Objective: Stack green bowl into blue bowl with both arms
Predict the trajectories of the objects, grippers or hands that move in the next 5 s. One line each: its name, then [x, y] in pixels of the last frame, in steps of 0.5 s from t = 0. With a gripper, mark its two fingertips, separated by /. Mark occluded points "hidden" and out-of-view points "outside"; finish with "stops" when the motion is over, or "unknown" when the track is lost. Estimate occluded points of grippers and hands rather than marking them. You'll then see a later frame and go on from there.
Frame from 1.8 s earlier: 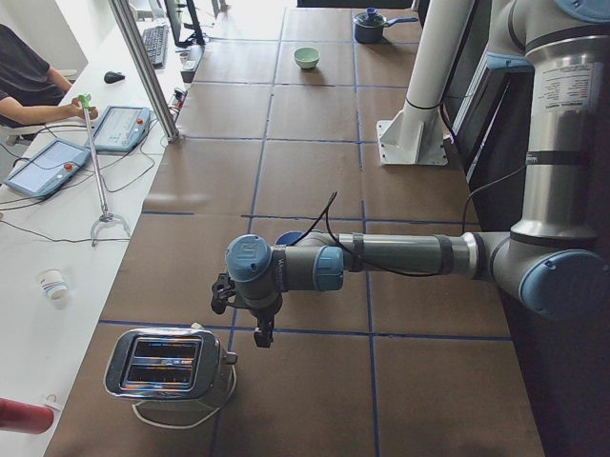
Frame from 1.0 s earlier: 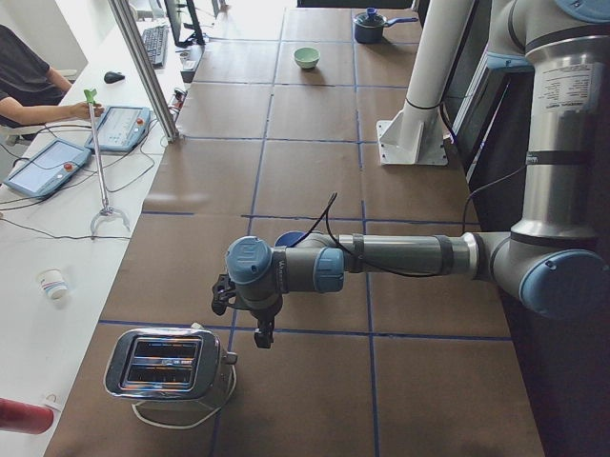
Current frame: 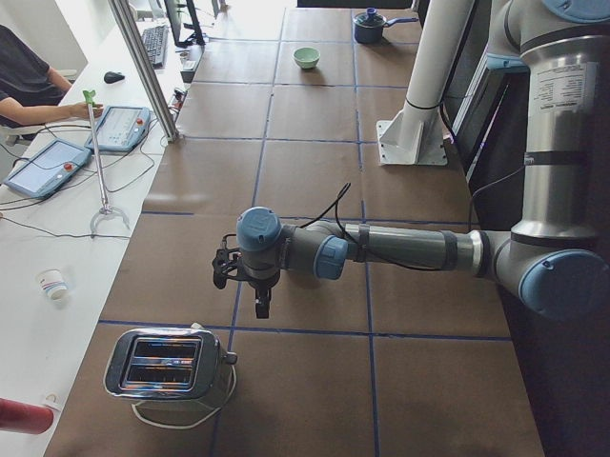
blue bowl: hidden hidden [294, 250] [294, 251] [292, 238] [287, 207] [289, 179] [293, 152] [296, 133] stops
left gripper: [262, 318]/[263, 312] [279, 299]/[279, 290] [295, 281]/[295, 269] [299, 283]/[300, 270] [301, 269]/[301, 257] [298, 231]/[297, 224] [299, 198]/[300, 192] [302, 167]/[305, 162] [305, 143]/[310, 139] [309, 142]/[314, 138] [314, 141]/[318, 136]

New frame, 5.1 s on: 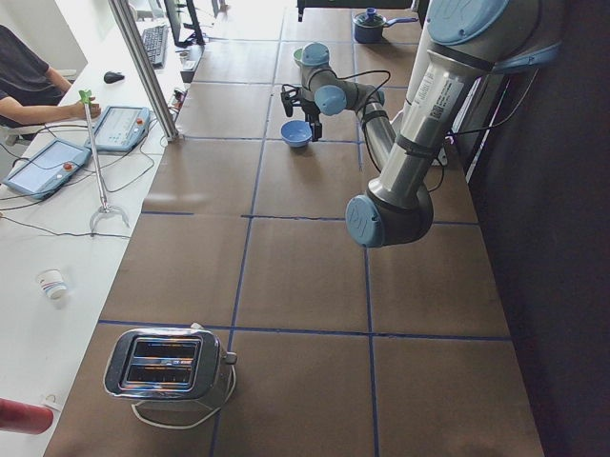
green bowl: [306, 58] [306, 58] [306, 58] [304, 59] [295, 61] [289, 69] [288, 88] [287, 107] [292, 116] [296, 125] [296, 127]
left gripper: [315, 141]/[319, 136] [314, 149]/[318, 144] [314, 152]/[318, 147] [314, 154]/[318, 149] [314, 156]/[318, 152] [311, 165]/[316, 160] [303, 189]/[306, 183] [295, 211]/[297, 205] [291, 219]/[292, 214] [287, 227]/[287, 222] [285, 240]/[285, 234]
right gripper: [299, 22]/[300, 19] [305, 42]/[307, 39] [308, 49]/[311, 46] [308, 55]/[311, 51] [299, 56]/[302, 53] [293, 63]/[296, 60] [293, 82]/[296, 79] [292, 99]/[296, 96] [290, 101]/[296, 99] [288, 103]/[296, 102] [279, 85]/[286, 84]

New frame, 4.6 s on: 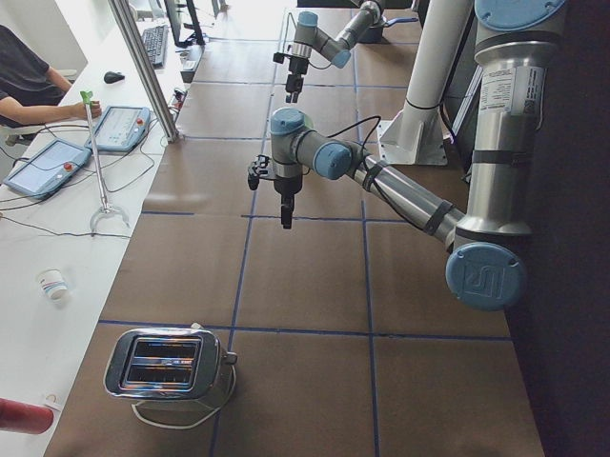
left gripper: [287, 228]/[287, 223] [285, 241]/[285, 236] [272, 267]/[269, 262] [266, 291]/[262, 286] [268, 312]/[265, 306] [270, 332]/[269, 326] [270, 343]/[270, 337] stops
right gripper: [288, 103]/[295, 102] [277, 83]/[284, 81] [275, 51]/[279, 49] outside outside outside outside outside outside outside outside

